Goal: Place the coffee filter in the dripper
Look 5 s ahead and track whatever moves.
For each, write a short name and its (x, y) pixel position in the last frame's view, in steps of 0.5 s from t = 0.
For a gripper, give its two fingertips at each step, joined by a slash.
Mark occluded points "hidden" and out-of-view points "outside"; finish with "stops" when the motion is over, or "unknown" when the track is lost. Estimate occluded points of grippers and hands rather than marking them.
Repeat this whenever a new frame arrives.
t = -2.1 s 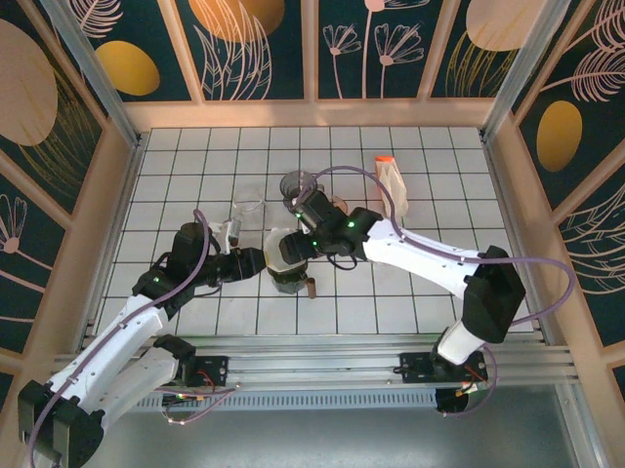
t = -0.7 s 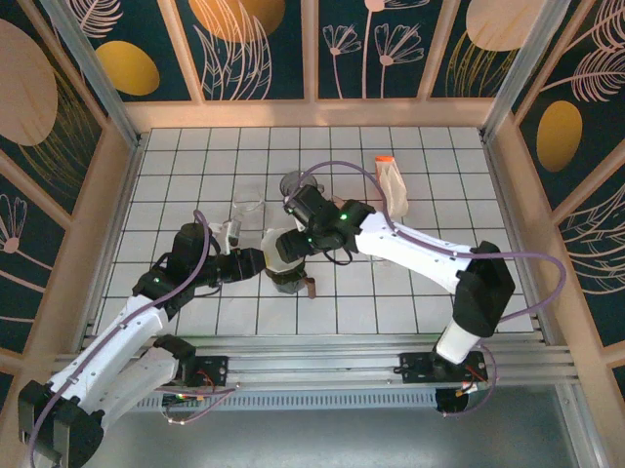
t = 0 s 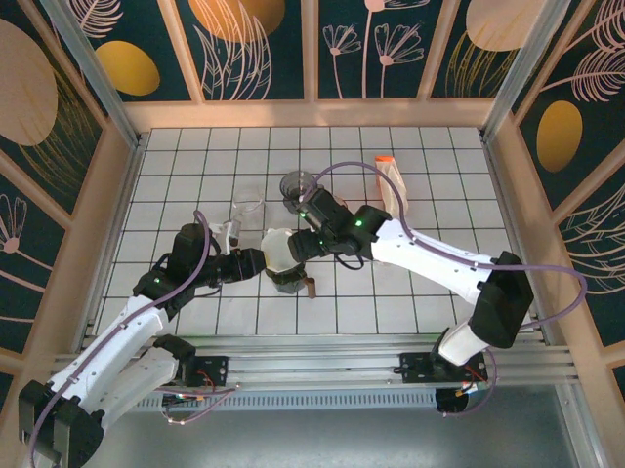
clear glass server with wooden handle: (248, 210) (248, 210) (248, 210) (248, 210) (248, 210) (248, 210) (248, 210) (248, 210) (245, 210) (241, 210) (234, 211)
robot's left gripper: (260, 261)/(268, 259) (260, 261)/(269, 258) (255, 256)/(270, 253) (247, 245)/(268, 241) (218, 237)/(246, 228) (210, 236)/(237, 225) (217, 227)/(243, 219) (223, 225)/(243, 219) (232, 224)/(240, 222) (232, 224)/(238, 223) (224, 226)/(230, 224)
robot's right gripper: (298, 247)/(324, 237) (302, 247)/(328, 238) (299, 239)/(326, 230) (307, 231)/(335, 223) (332, 253)/(359, 247) (330, 258)/(355, 252) (339, 260)/(364, 254) (343, 257)/(367, 252) (343, 258)/(368, 253) (344, 272)/(367, 266) (326, 291)/(347, 281)

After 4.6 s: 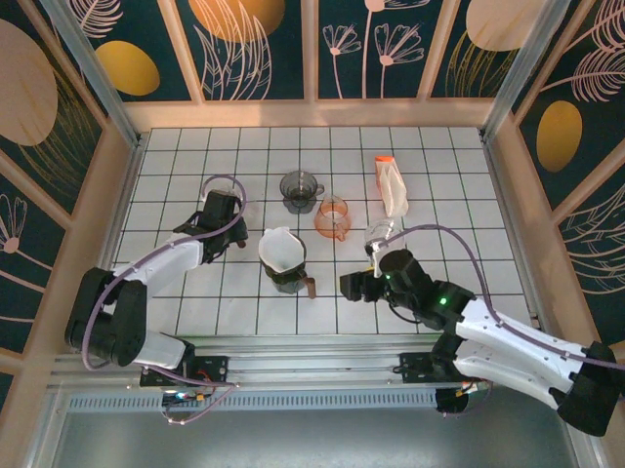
white paper coffee filter: (281, 250) (281, 250) (281, 250) (281, 250) (281, 250) (278, 246) (261, 234) (246, 225) (243, 223) (243, 220) (240, 217)
dark green dripper with wooden handle: (286, 266) (286, 266) (286, 266) (286, 266) (286, 266) (282, 262) (267, 252) (253, 242) (251, 240) (249, 238) (248, 235)
clear glass server with wooden handle: (240, 210) (233, 211) (226, 212) (219, 214) (216, 214) (213, 215) (207, 219) (203, 223) stops
robot's left gripper: (231, 225)/(237, 224) (222, 228)/(228, 226) (212, 229)/(218, 227) (210, 231)/(216, 229) (208, 232)/(214, 230) (204, 233)/(211, 231) (198, 235)/(204, 233) (192, 239)/(198, 237) stops
robot's right gripper: (342, 278)/(365, 272) (322, 294)/(343, 282) (312, 299)/(330, 285) (303, 295)/(319, 279) (303, 289)/(315, 278) (299, 280)/(310, 270) (285, 266)/(297, 257) (273, 249)/(285, 242) (274, 245)/(285, 239) (274, 238)/(286, 232) (276, 229)/(288, 225)

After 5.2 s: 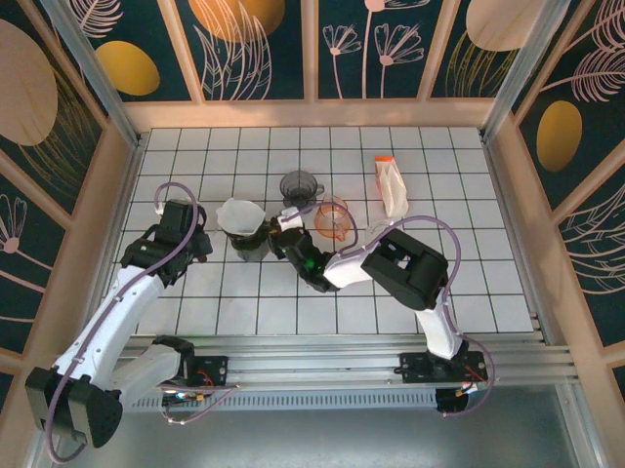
clear glass server with wooden handle: (201, 224) (201, 221) (213, 192) (224, 162) (279, 170) (322, 232) (321, 261) (317, 269) (316, 275) stops
robot's left gripper: (189, 239)/(195, 237) (188, 236)/(195, 234) (185, 221)/(192, 219) (185, 173)/(193, 171) (262, 184)/(269, 185) (309, 251)/(316, 254) (306, 275)/(312, 278) (304, 280)/(310, 283) (302, 287)/(308, 290) (294, 279)/(316, 290) (290, 232)/(328, 244)
robot's right gripper: (275, 229)/(290, 224) (279, 238)/(300, 231) (285, 246)/(307, 238) (302, 240)/(326, 233) (342, 221)/(368, 219) (381, 208)/(409, 211) (382, 212)/(411, 214) (383, 212)/(411, 215) (383, 212)/(411, 215) (382, 213)/(411, 216) (364, 206)/(392, 207)

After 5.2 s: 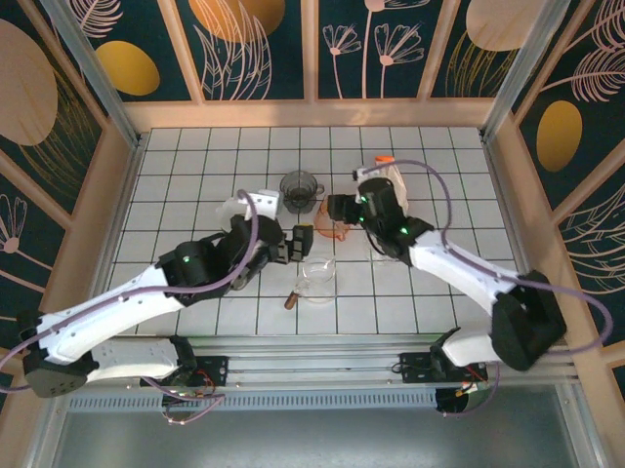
orange glass pitcher: (332, 218) (332, 218) (332, 218) (333, 219) (335, 220) (336, 220) (349, 217) stops
robot's left gripper: (264, 219)/(305, 226) (233, 230)/(275, 233) (230, 235)/(272, 238) (231, 234)/(273, 237) (232, 234)/(273, 237) (232, 235)/(273, 238) (232, 235)/(273, 238) (219, 231)/(261, 232) (203, 223)/(247, 221) (204, 224)/(248, 222) (209, 224)/(253, 223)
robot's right gripper: (335, 198)/(360, 196) (317, 171)/(339, 171) (311, 196)/(335, 189) (320, 203)/(346, 195) (316, 198)/(342, 190) (320, 210)/(345, 200) (337, 209)/(362, 202) (312, 210)/(320, 207) (304, 221)/(306, 220) (295, 205)/(297, 205) (302, 193)/(313, 190)

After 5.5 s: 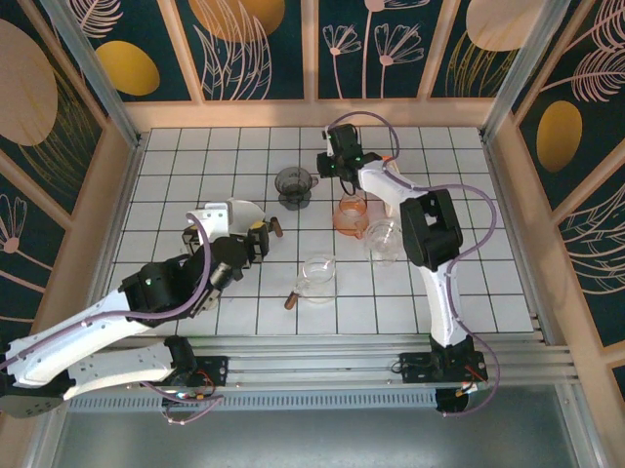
smoky gray dripper: (294, 187) (294, 187) (280, 187) (284, 186) (284, 186) (284, 186) (283, 186) (284, 185) stops
robot's right gripper: (322, 163)/(327, 162) (317, 172)/(319, 171) (316, 193)/(320, 192) (299, 189)/(318, 183) (292, 198)/(312, 194) (275, 204)/(300, 201) (273, 203)/(298, 201) (281, 199)/(303, 198) (280, 197)/(302, 194) (279, 199)/(297, 194) (281, 195)/(293, 192)

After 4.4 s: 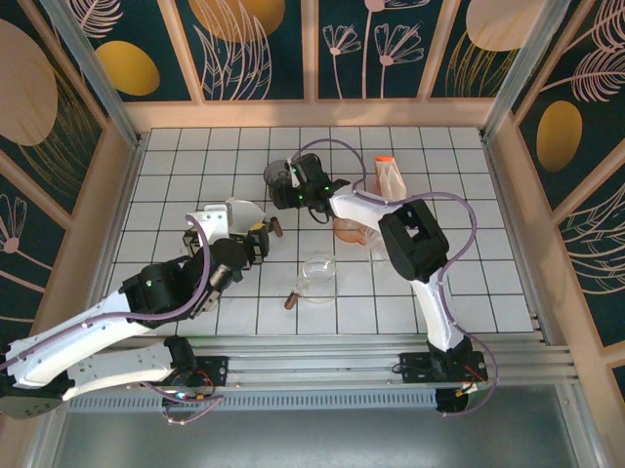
smoky gray dripper: (282, 180) (282, 180) (281, 180) (298, 176) (314, 209) (314, 246) (316, 255) stops
robot's right gripper: (278, 196)/(297, 192) (279, 194)/(293, 191) (286, 194)/(290, 193) (304, 196)/(308, 195) (325, 225)/(329, 223) (326, 272)/(331, 269) (328, 276)/(332, 274) (329, 275)/(333, 273) (328, 281)/(332, 278) (317, 289)/(342, 276) (323, 262)/(354, 251)

